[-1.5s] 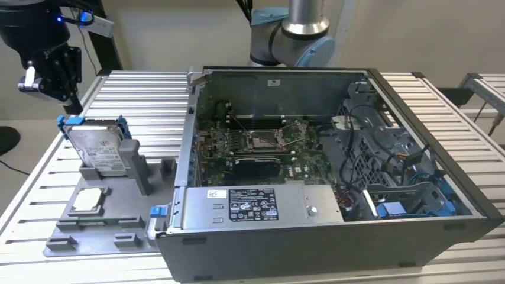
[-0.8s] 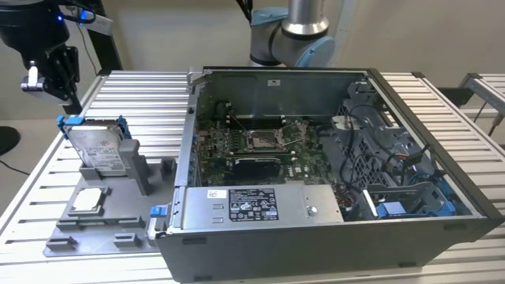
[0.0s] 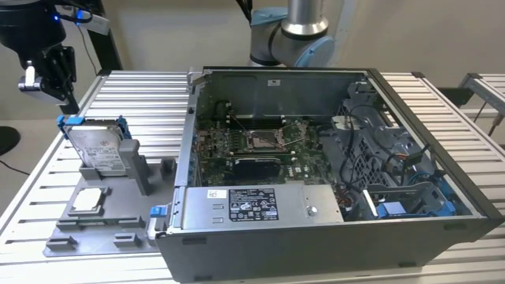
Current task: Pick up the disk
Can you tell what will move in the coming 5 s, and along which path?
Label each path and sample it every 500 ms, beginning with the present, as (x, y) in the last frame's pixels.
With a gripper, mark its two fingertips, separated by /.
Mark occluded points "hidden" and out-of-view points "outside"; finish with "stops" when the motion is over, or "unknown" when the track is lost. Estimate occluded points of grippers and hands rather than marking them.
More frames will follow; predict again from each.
gripper: (74, 114)/(74, 114) (71, 114)/(71, 114) (70, 114)/(70, 114) (75, 93)/(58, 125) (75, 93)/(58, 125) (76, 93)/(58, 125) (76, 93)/(59, 125) (77, 95)/(60, 127) (77, 99)/(60, 131) (79, 102)/(63, 135) (80, 102)/(66, 135)

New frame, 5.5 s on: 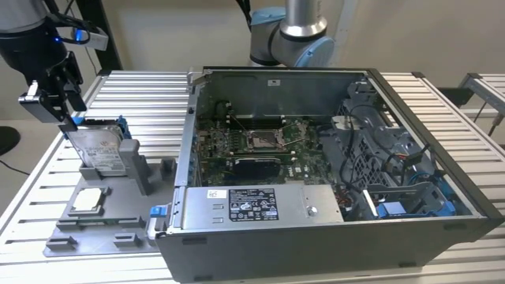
gripper: (82, 102)/(69, 135) (84, 106)/(71, 139) (86, 109)/(73, 143) (88, 113)/(76, 146) (90, 116)/(78, 149) (91, 119)/(80, 152) (93, 121)/(82, 155) (93, 121)/(82, 155) (93, 122)/(82, 155) (90, 142)/(90, 142) (91, 142)/(91, 142)

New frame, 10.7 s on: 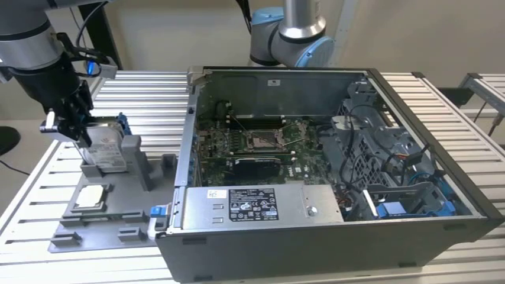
gripper: (90, 141)/(90, 141) (90, 141)/(90, 141) (90, 141)/(90, 141) (90, 141)/(90, 141) (90, 141)/(90, 141) (93, 121)/(80, 154) (93, 121)/(80, 154) (90, 141)/(90, 141) (89, 140)/(89, 140) (87, 137)/(87, 137) (86, 134)/(86, 134)

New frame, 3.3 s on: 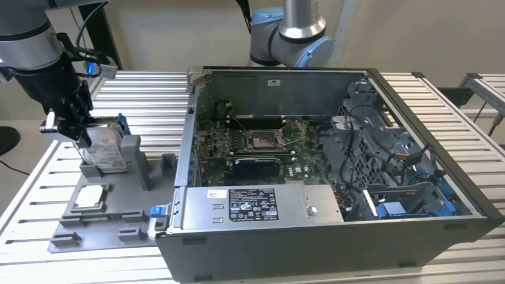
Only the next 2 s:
gripper: (90, 141)/(90, 141) (90, 141)/(90, 141) (88, 137)/(88, 137) (86, 135)/(86, 135) (86, 132)/(86, 132)

